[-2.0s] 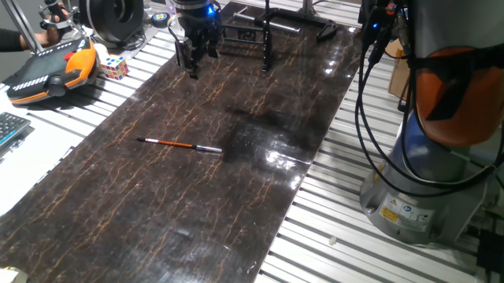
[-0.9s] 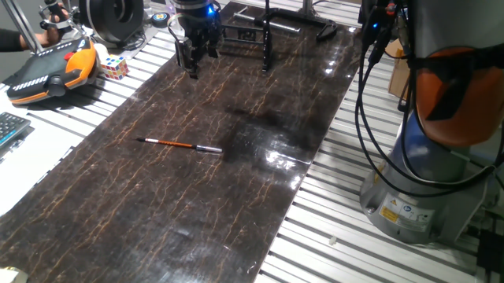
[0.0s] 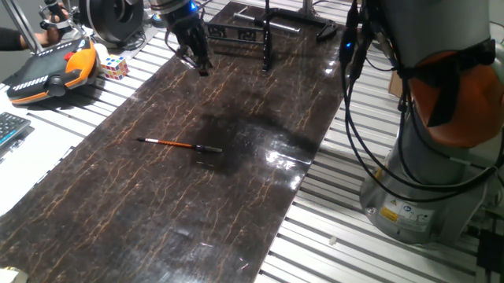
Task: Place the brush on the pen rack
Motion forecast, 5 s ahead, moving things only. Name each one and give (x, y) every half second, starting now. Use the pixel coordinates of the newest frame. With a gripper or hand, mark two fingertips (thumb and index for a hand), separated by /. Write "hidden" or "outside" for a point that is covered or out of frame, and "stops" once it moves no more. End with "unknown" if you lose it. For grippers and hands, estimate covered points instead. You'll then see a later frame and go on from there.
human hand: (54, 19)/(65, 13) (54, 18)/(65, 12) (46, 9)/(54, 5) outside outside (27, 12)/(39, 5) (29, 15)/(41, 7) (30, 18)/(42, 9) (27, 14)/(40, 5) (29, 18)/(42, 8) (29, 19)/(43, 9)
gripper: (205, 73)/(208, 66) (206, 69)/(206, 69) (206, 70)/(206, 70) (206, 70)/(206, 70) (191, 86)/(191, 86) (174, 109)/(174, 109) (176, 124)/(176, 124) (179, 132)/(179, 132) (179, 134)/(179, 132) (175, 142)/(181, 132) (177, 147)/(182, 137)

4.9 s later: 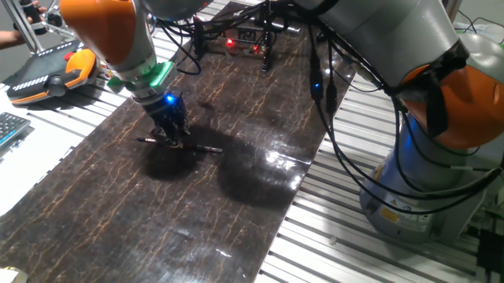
orange and black calligraphy brush: (180, 145) (180, 145) (179, 141) (176, 131) (172, 113) (174, 96) (178, 88) (181, 87) (193, 76) (202, 65) (197, 69)
human hand: (29, 19)/(43, 9) (30, 21)/(44, 11) (29, 18)/(42, 10) (24, 10)/(37, 4) outside outside outside outside outside outside outside
gripper: (176, 145)/(182, 135) (178, 148)/(183, 138) (179, 147)/(182, 142) (178, 139)/(178, 138) (173, 119)/(174, 117) (173, 100)/(175, 98) (176, 91)/(177, 90) (177, 89)/(179, 88) (184, 76)/(186, 75) (197, 60)/(199, 59) (197, 58)/(199, 58)

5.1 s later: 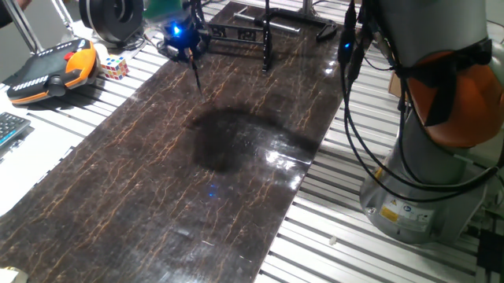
orange and black calligraphy brush: (195, 71) (194, 72) (197, 69) (212, 53) (219, 39) (220, 33) (218, 35) (216, 35) (219, 28) (221, 24) (223, 22)
gripper: (193, 63)/(195, 63) (192, 64)/(194, 64) (197, 58)/(199, 58) (212, 42)/(214, 42) (219, 29)/(221, 29) (220, 25)/(222, 25) (217, 28)/(219, 28) (217, 27)/(219, 28) (221, 19)/(223, 20) (222, 16)/(224, 17) (223, 15)/(226, 15)

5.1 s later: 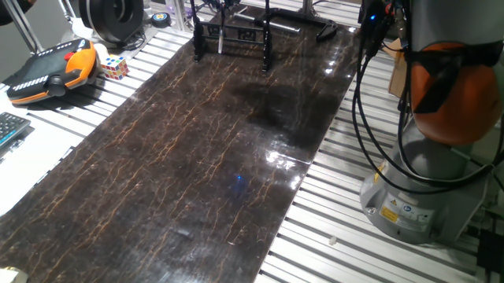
orange and black calligraphy brush: (223, 22) (222, 23) (220, 23) (220, 23) (220, 23) (219, 22) (214, 19) stops
gripper: (224, 15)/(226, 15) (223, 15)/(225, 15) (224, 15)/(226, 15) (224, 15)/(226, 15) (224, 15)/(226, 15) (222, 13)/(224, 13) (217, 12)/(219, 12) stops

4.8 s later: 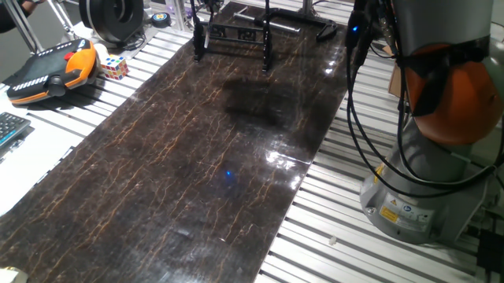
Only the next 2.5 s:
orange and black calligraphy brush: (212, 16) (213, 16) (234, 15) stops
gripper: (213, 10)/(215, 10) (215, 11)/(217, 11) (214, 11)/(219, 12) (212, 16)/(213, 16) (211, 36)/(211, 36) (211, 51)/(211, 51)

